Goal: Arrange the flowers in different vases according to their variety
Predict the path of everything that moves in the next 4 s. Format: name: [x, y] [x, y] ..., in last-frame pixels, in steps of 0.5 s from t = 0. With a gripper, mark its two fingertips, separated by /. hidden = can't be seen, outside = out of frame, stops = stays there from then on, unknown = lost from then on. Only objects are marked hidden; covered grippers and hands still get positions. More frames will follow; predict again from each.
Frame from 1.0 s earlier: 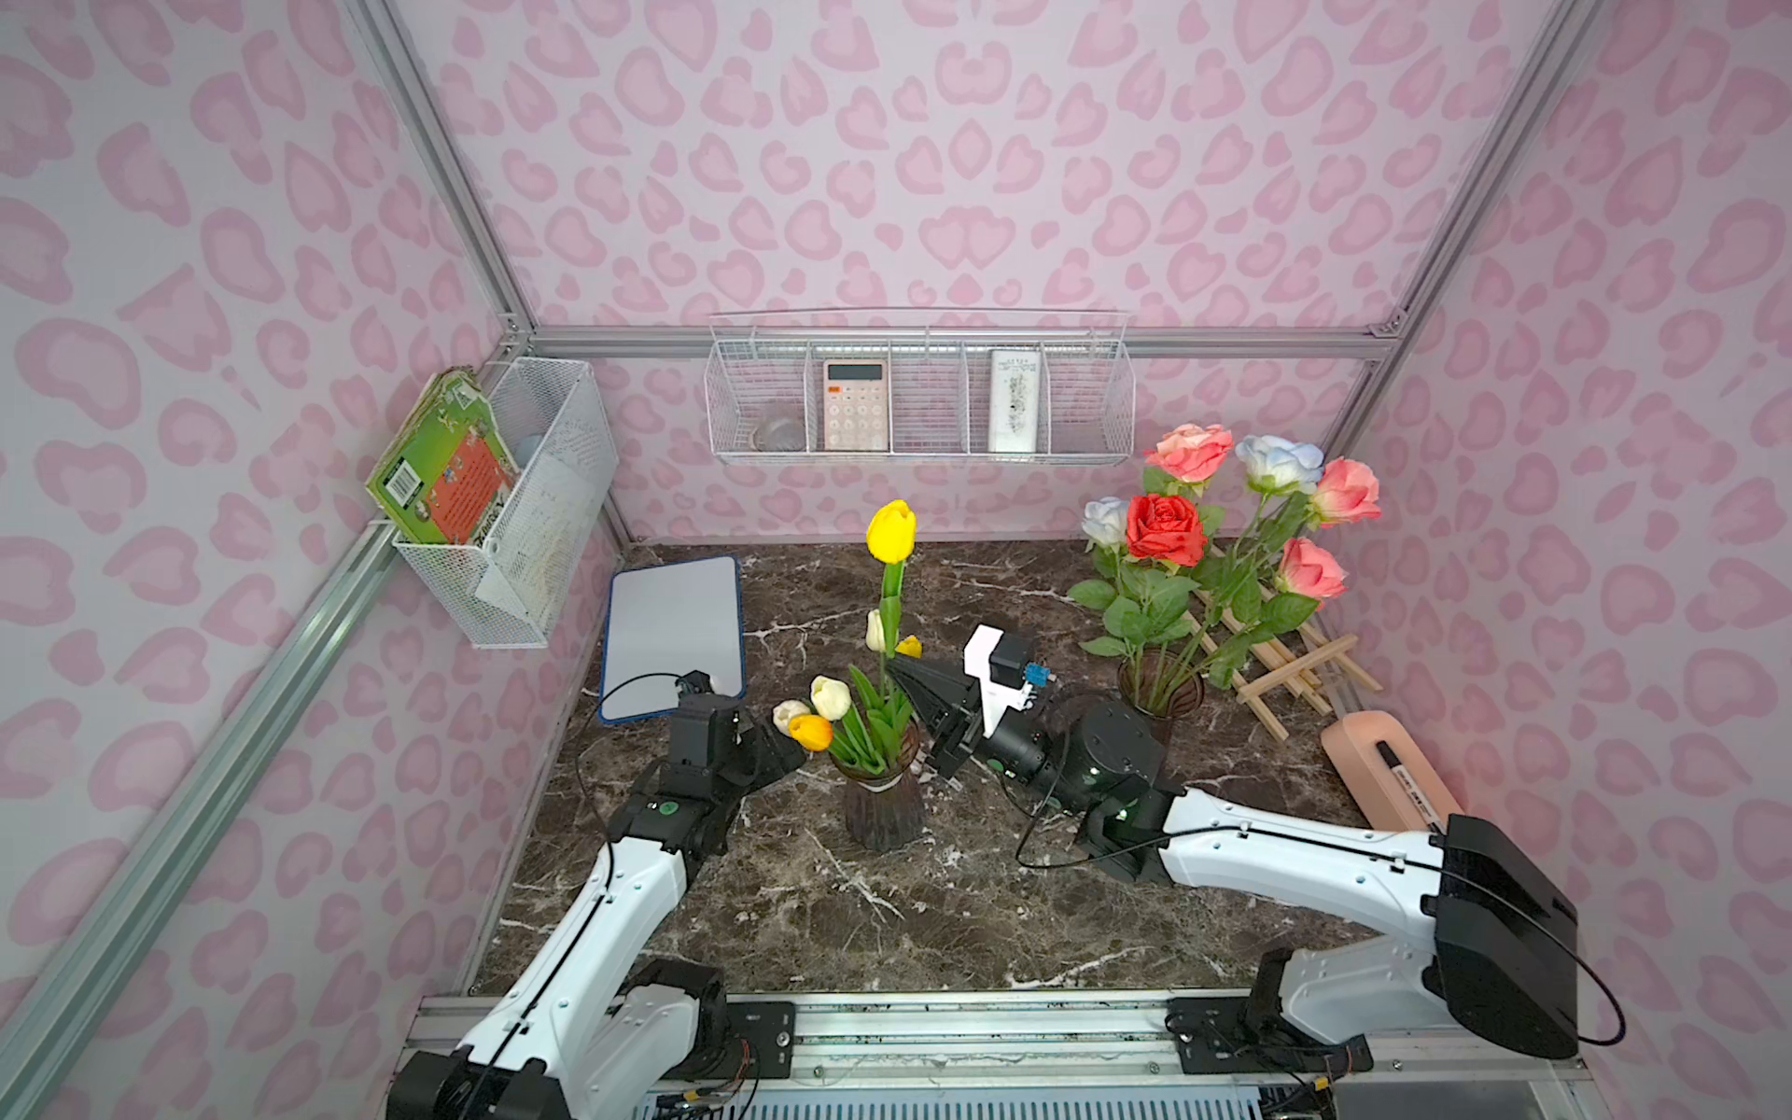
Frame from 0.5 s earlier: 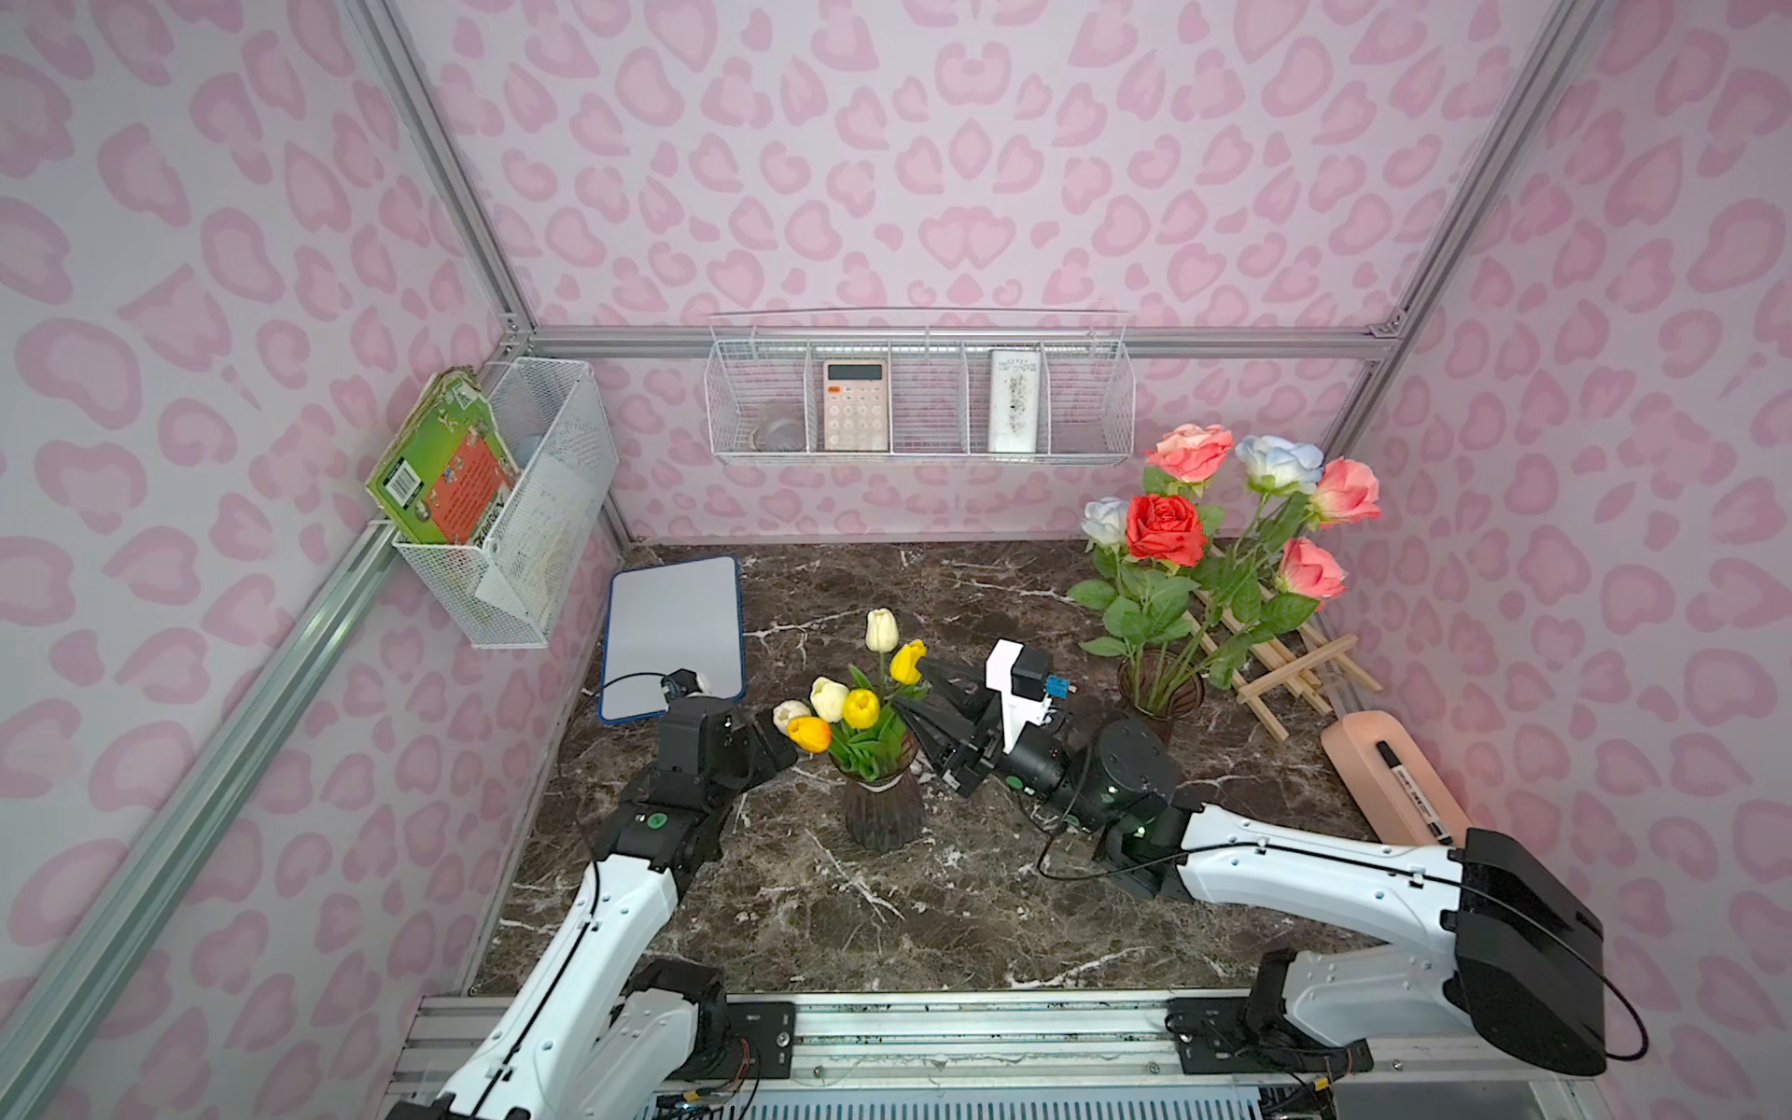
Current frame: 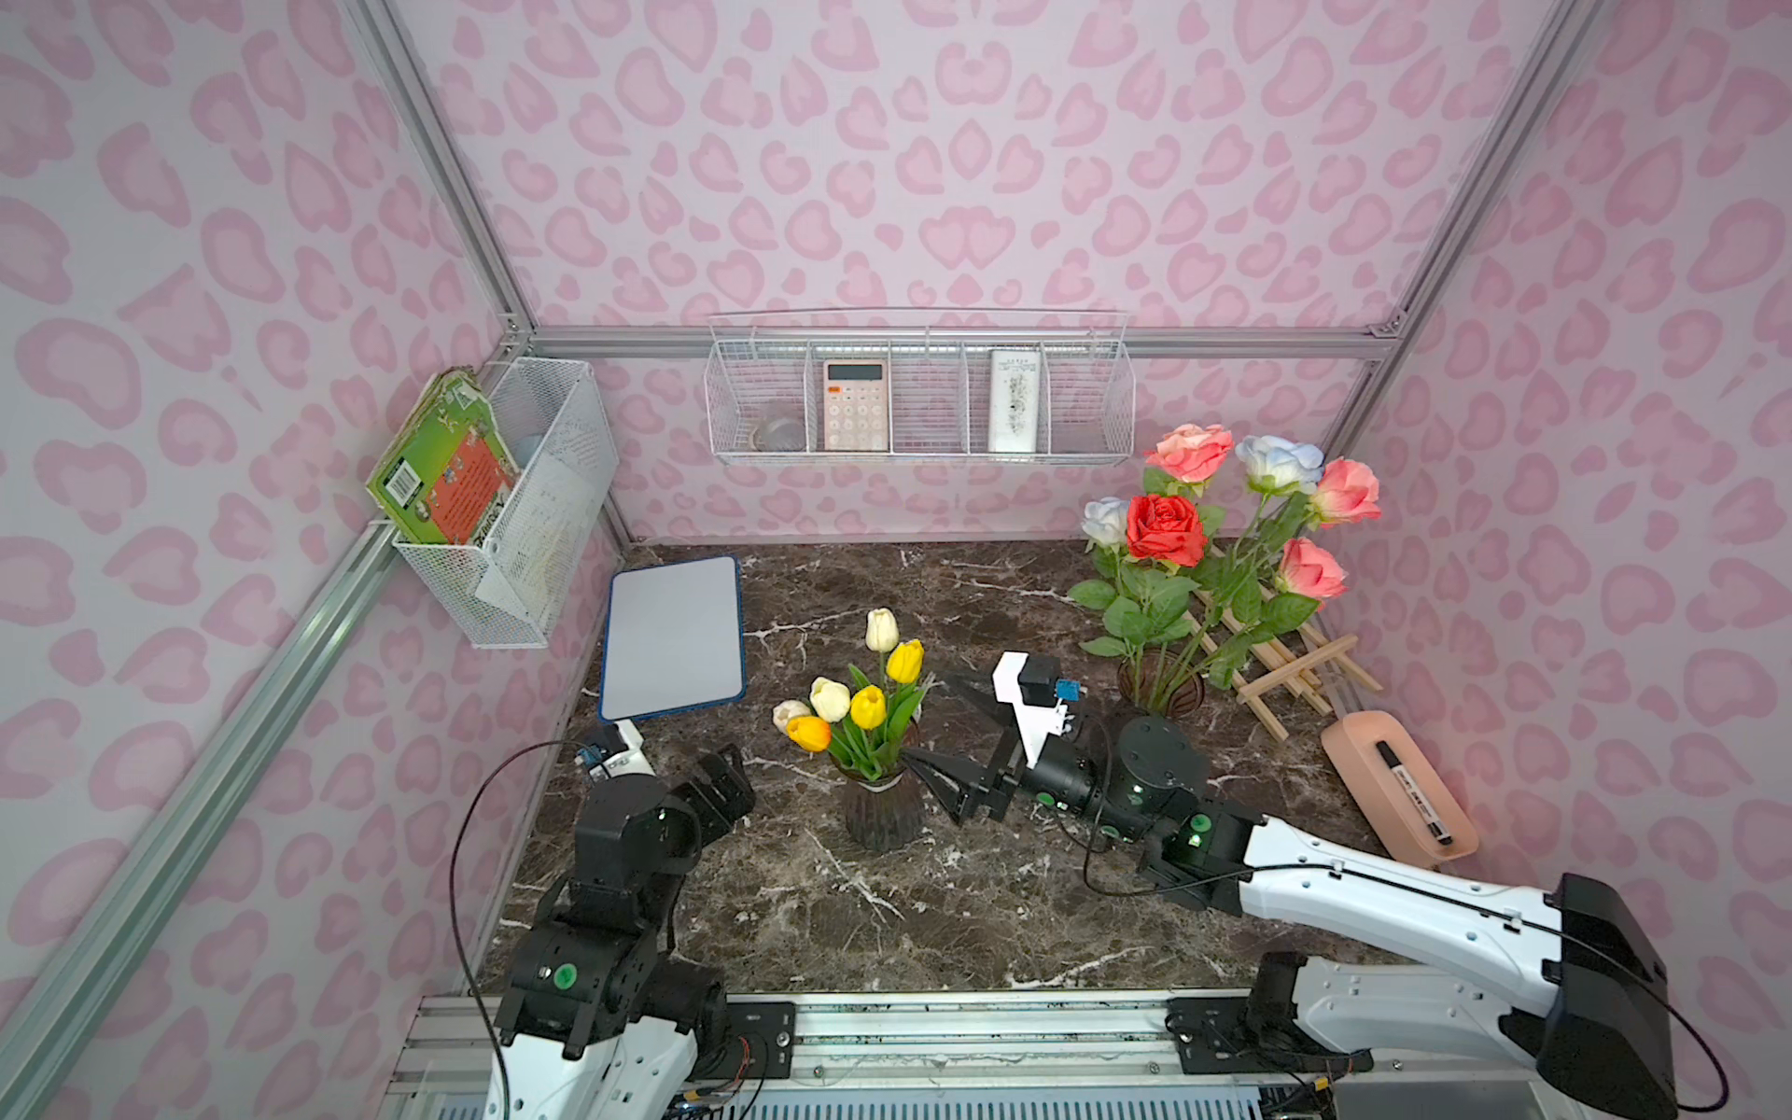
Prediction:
robot's left gripper: [669, 790]/[733, 747] [663, 838]/[725, 796] [676, 803]/[742, 763] [665, 765]/[735, 729] [655, 734]/[724, 701] [669, 729]/[734, 706] [716, 689]/[781, 687] [736, 695]/[798, 704] [740, 685]/[801, 696]
robot's right gripper: [902, 750]/[944, 679] [1029, 770]/[1086, 714] [1134, 719]/[1206, 704] [1224, 716]/[1303, 733] [1312, 709]/[1381, 756] [1224, 695]/[1294, 715] [1194, 694]/[1269, 700] [1187, 679]/[1261, 681] [1188, 679]/[1261, 681]

